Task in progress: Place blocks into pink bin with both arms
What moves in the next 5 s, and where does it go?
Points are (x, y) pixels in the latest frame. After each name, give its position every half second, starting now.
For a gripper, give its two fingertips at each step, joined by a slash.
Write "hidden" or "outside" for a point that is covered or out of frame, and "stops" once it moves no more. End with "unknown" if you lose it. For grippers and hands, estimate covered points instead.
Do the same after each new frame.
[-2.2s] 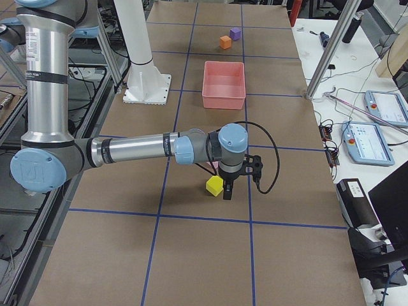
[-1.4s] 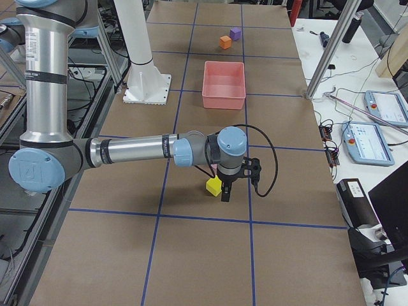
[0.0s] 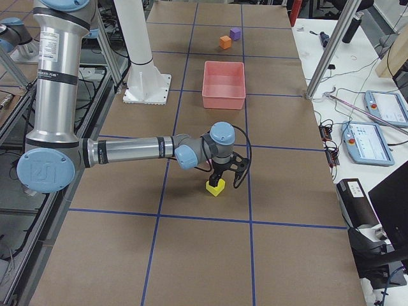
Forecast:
yellow block: (215, 185) (215, 186) (216, 186) (216, 186) (217, 187) (219, 182) (232, 151) (228, 120) (225, 88) (222, 83) (220, 91)
robot's left gripper: outside outside outside outside outside outside outside outside outside (229, 3)/(227, 8) (227, 18)/(228, 23)
robot's right gripper: (225, 169)/(216, 185) (220, 173)/(211, 188) (218, 174)/(209, 189) (220, 174)/(210, 188) (220, 178)/(209, 191) (220, 177)/(213, 186) (235, 143)/(229, 152) (241, 97)/(237, 106) (229, 73)/(224, 80) (223, 75)/(219, 82) (222, 76)/(217, 85)

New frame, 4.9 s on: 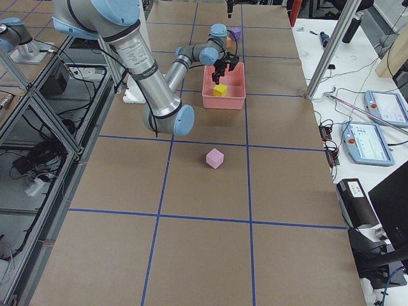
orange block: (225, 42) (225, 42) (225, 42) (225, 42) (226, 42) hidden hidden (230, 47) (225, 59) (223, 69) (222, 75)
robot's left gripper: (228, 14)/(229, 19) (224, 27)/(227, 33) (223, 34)/(226, 41) (224, 36)/(228, 43) (224, 37)/(227, 44) (223, 39)/(226, 44) (228, 39)/(230, 43) (227, 43)/(230, 47) (221, 56)/(225, 61) (220, 68)/(224, 74) (219, 71)/(222, 76)
robot's right gripper: (222, 77)/(217, 84) (225, 74)/(219, 84) (226, 75)/(219, 85) (227, 75)/(220, 86) (227, 76)/(220, 86) (230, 76)/(223, 87) (235, 87)/(227, 99) (238, 109)/(232, 122) (235, 128)/(230, 142) (230, 138)/(224, 152) (224, 145)/(215, 157)

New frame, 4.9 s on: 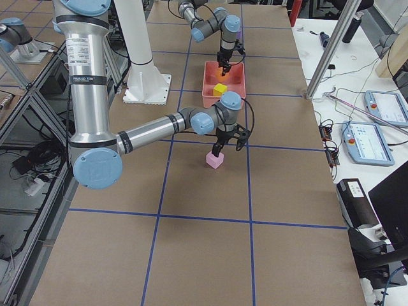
pink block: (215, 158) (215, 159) (215, 159) (217, 156) (221, 146) (225, 131) (226, 93) (220, 71) (213, 73) (211, 80) (211, 83)
robot's left gripper: (219, 71)/(222, 76) (219, 68)/(224, 77) (219, 68)/(224, 77) (219, 68)/(224, 77) (219, 67)/(225, 76) (222, 57)/(225, 65) (227, 41)/(229, 48) (233, 26)/(234, 33) (238, 19)/(239, 26) (238, 20)/(242, 27) (236, 22)/(241, 29)
robot's right gripper: (225, 143)/(217, 156) (221, 147)/(212, 158) (220, 151)/(212, 163) (220, 152)/(210, 164) (218, 152)/(211, 160) (231, 124)/(224, 131) (235, 80)/(229, 86) (222, 67)/(217, 73) (214, 69)/(209, 74) (212, 69)/(205, 77) (218, 70)/(209, 79)

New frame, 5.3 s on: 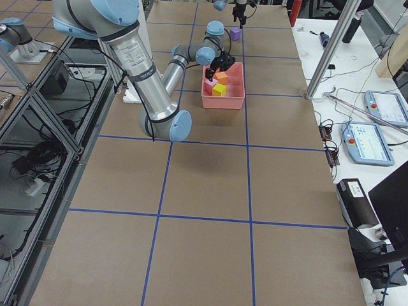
purple block: (235, 33) (235, 33) (235, 34) (240, 35) (239, 42) (234, 50) hidden hidden hidden hidden (231, 89)
robot's left gripper: (235, 23)/(240, 29) (233, 27)/(238, 34) (232, 31)/(237, 37) (235, 34)/(238, 38) (239, 39)/(244, 42) (225, 63)/(231, 67) (225, 76)/(230, 81) (228, 77)/(233, 82) (229, 66)/(236, 72) (225, 37)/(227, 42) (233, 6)/(231, 10)
robot's right gripper: (221, 72)/(211, 81) (221, 74)/(212, 83) (222, 75)/(212, 84) (228, 78)/(217, 88) (233, 99)/(223, 110) (234, 110)/(225, 121) (235, 114)/(225, 124) (235, 114)/(226, 124) (237, 116)/(227, 127) (238, 130)/(230, 144) (233, 154)/(228, 172)

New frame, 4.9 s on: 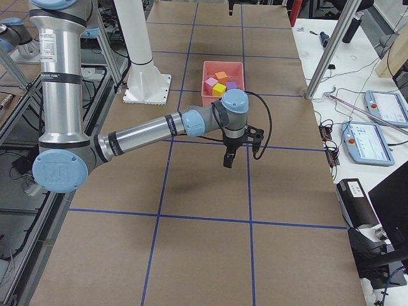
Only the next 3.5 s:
robot's left gripper: (231, 12)/(230, 17) outside/(233, 0) outside stops
robot's right gripper: (235, 149)/(229, 166) (228, 166)/(226, 186) (228, 168)/(225, 188) (227, 172)/(224, 192) stops

